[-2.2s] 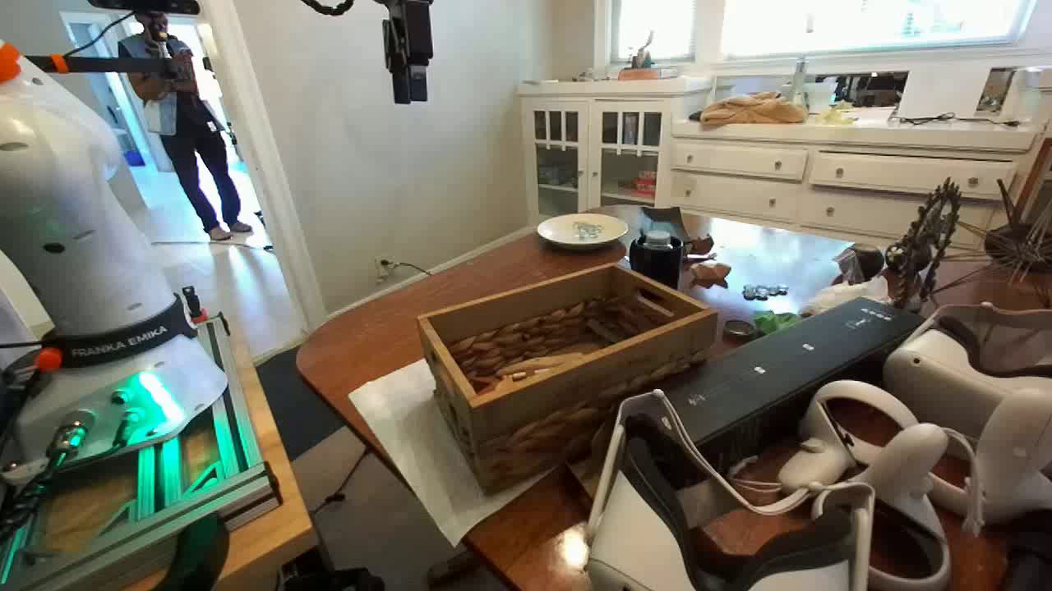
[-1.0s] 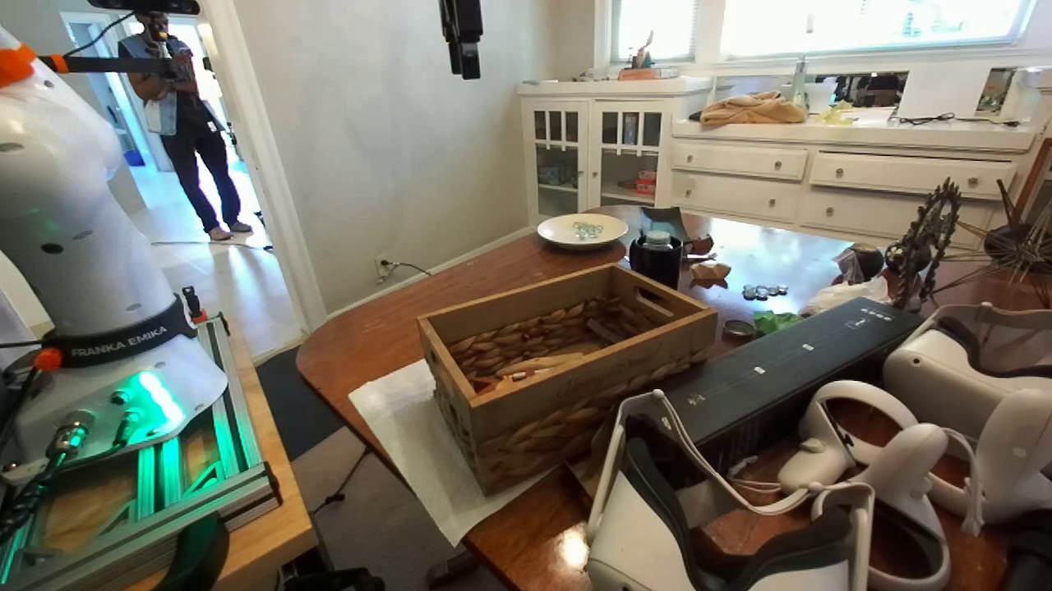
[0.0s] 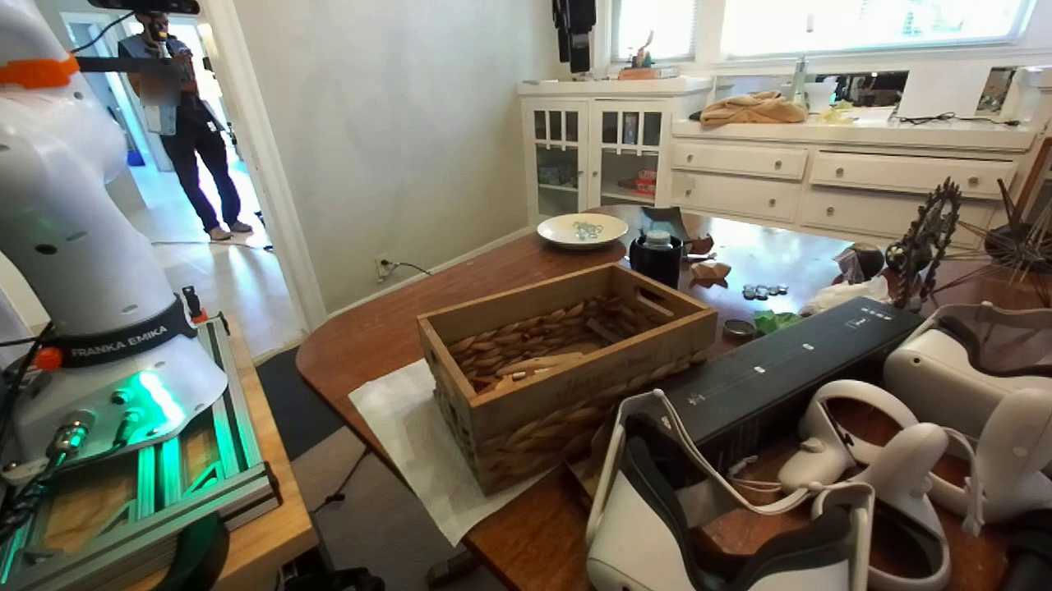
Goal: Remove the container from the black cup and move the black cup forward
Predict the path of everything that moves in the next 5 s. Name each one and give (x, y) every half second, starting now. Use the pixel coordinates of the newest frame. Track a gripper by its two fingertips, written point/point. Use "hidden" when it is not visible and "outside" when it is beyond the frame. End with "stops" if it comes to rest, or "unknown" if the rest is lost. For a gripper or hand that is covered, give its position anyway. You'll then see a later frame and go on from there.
gripper: (581, 72)/(569, 64) (630, 26)/(609, 24) (666, 36)/(638, 36) (676, 36)/(646, 36) (670, 112)/(642, 106) (663, 182)/(637, 170) (663, 213)/(638, 201) (662, 215)/(638, 203) (657, 232)/(636, 220) (666, 237)/(648, 226) (663, 246)/(654, 240)

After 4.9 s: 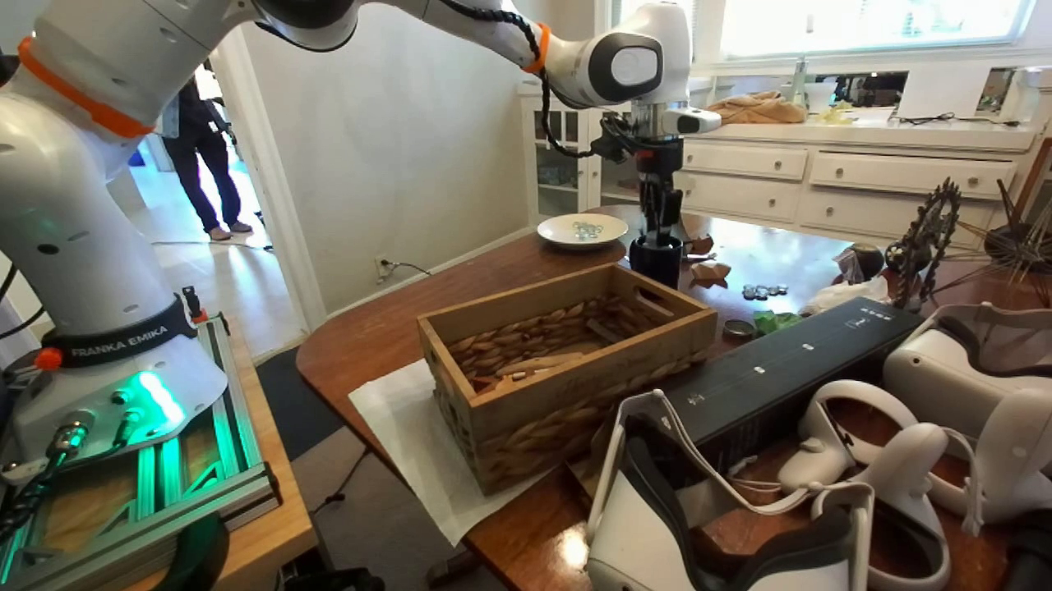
small clear container: (656, 251) (656, 251) (646, 228) (622, 170) (608, 193) (603, 222) (606, 233) (609, 239) stops
gripper: (664, 246)/(653, 238) (664, 246)/(655, 240) (652, 215)/(642, 212) (623, 142)/(613, 144) (608, 168)/(597, 168) (612, 207)/(601, 204) (611, 211)/(600, 207) (616, 220)/(604, 216) (618, 226)/(606, 223) (626, 220)/(603, 214) (626, 216)/(597, 211)

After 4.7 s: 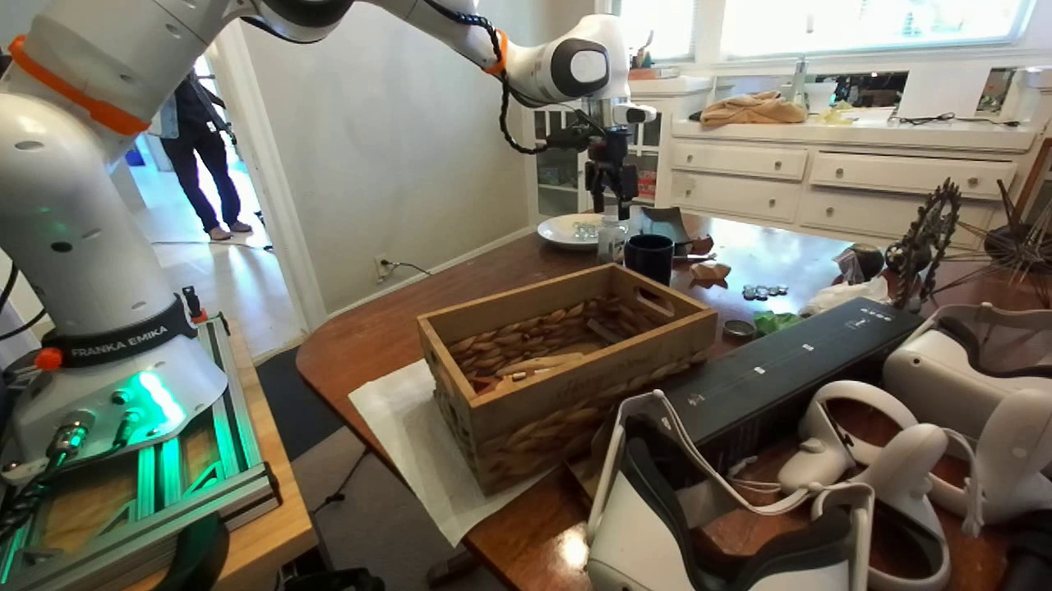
gripper: (624, 219)/(601, 213) (631, 214)/(598, 210) (651, 227)/(602, 227) (652, 227)/(600, 231) (657, 219)/(606, 227) (671, 177)/(628, 195) (652, 181)/(617, 198) (651, 200)/(614, 213) (649, 218)/(613, 231) (659, 231)/(623, 243) (653, 242)/(638, 247)

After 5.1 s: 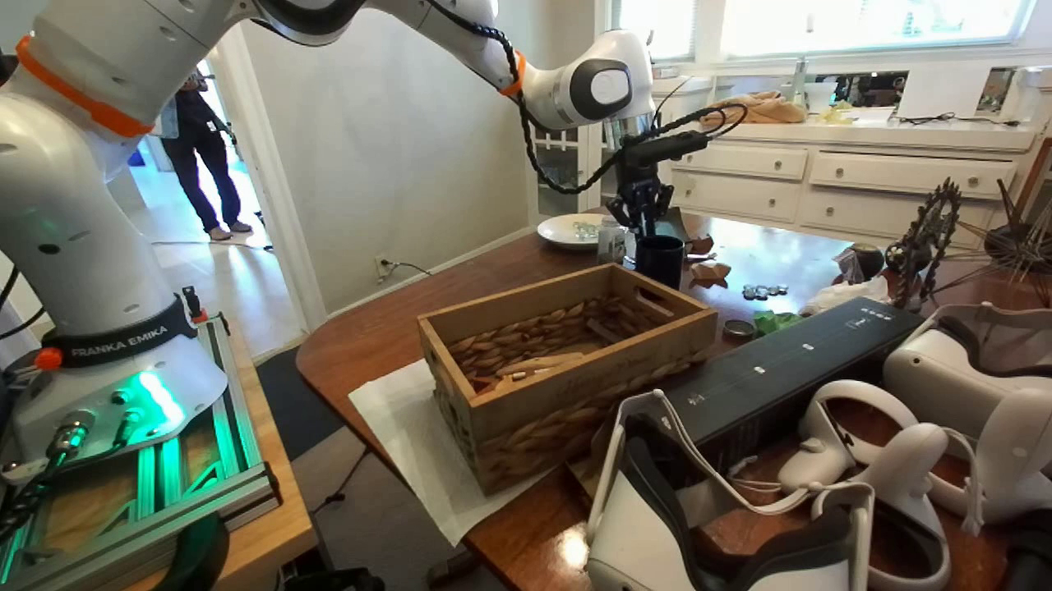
black cup: (657, 264) (668, 248) (649, 197) (607, 166) (596, 163) (554, 175) (515, 206) (513, 217) (518, 225) stops
gripper: (651, 242)/(642, 245) (661, 222)/(653, 225) (640, 170)/(632, 174) (597, 137)/(590, 140) (589, 131)/(582, 134) (551, 145)/(545, 148) (511, 180)/(506, 181) (507, 187)/(499, 187) (515, 190)/(507, 190) (522, 198)/(514, 198) (524, 194)/(516, 193)

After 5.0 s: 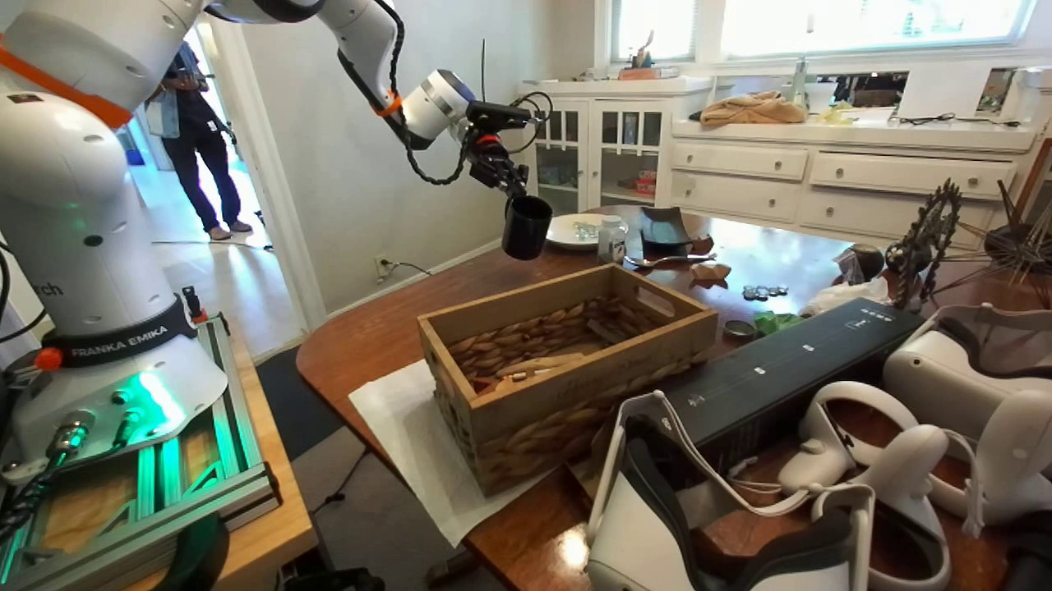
black cup: (526, 227) (538, 228) (542, 232) (546, 236) (549, 240) (546, 237) (547, 234) (558, 230) (562, 235) (558, 237) (548, 238)
gripper: (524, 194)/(516, 193) (536, 194)/(529, 194) (543, 198)/(536, 198) (546, 203)/(540, 203) (550, 206)/(543, 205) (548, 203)/(541, 203) (547, 200)/(541, 200) (558, 194)/(551, 194) (562, 201)/(555, 200) (558, 204)/(551, 204) (549, 204)/(542, 203)

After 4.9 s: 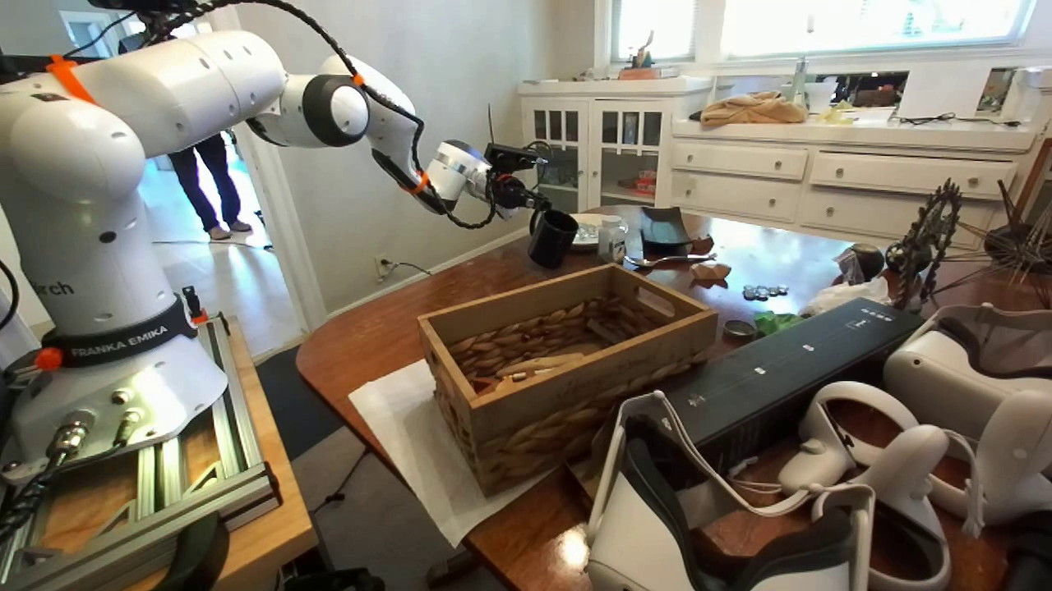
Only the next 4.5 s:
black cup: (551, 238) (532, 237) stops
gripper: (550, 204)/(543, 203) (545, 201)/(532, 199) (550, 190)/(519, 186) (552, 160)/(523, 159) (561, 117)/(541, 119) (576, 111)/(568, 118) (577, 115)/(571, 121) (573, 132)/(576, 133) (567, 157)/(576, 154) (560, 176)/(566, 169)

